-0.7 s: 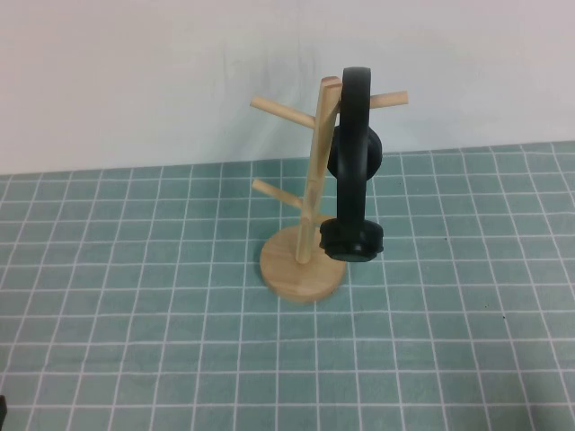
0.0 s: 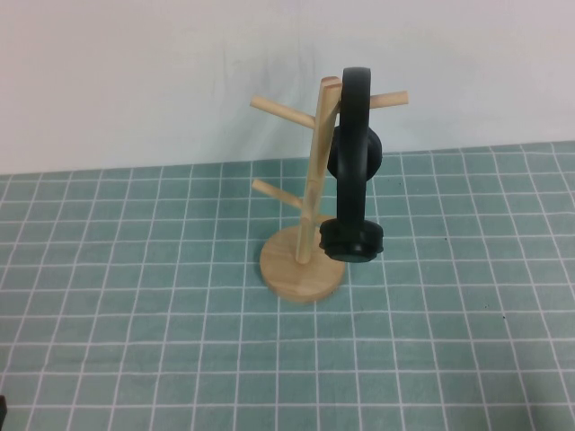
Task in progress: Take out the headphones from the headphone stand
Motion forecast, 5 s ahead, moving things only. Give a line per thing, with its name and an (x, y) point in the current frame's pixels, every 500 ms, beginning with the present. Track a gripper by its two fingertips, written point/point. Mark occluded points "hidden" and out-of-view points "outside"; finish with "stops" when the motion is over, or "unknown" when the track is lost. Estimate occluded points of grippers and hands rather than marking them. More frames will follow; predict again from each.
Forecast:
black headphones: (353, 168) (353, 168) (353, 168) (353, 168) (353, 168) (353, 168) (353, 168) (353, 168) (353, 168) (373, 168) (425, 144)
robot's right gripper: outside outside outside outside outside (505, 202)/(505, 202) (421, 158)/(437, 165) (386, 141)/(406, 147) (304, 139)/(329, 139) (299, 134)/(299, 134) (345, 66)/(345, 66)

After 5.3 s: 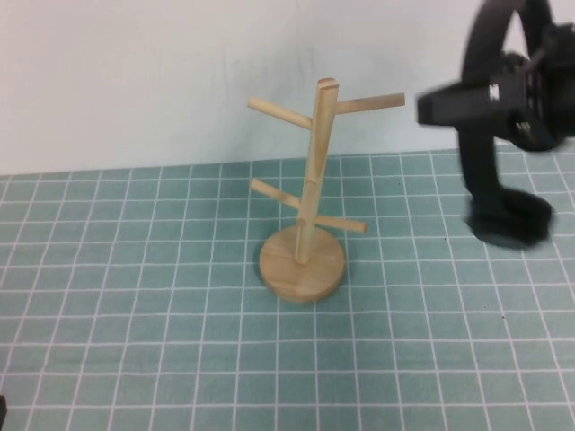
black headphones: (507, 124) (532, 299) (505, 339) (499, 340) (495, 338) stops
robot's right gripper: (441, 85)/(442, 85) (456, 248)/(456, 248) (425, 288)/(425, 288) (404, 271)/(437, 276) (558, 155)/(558, 155) outside outside outside outside outside outside

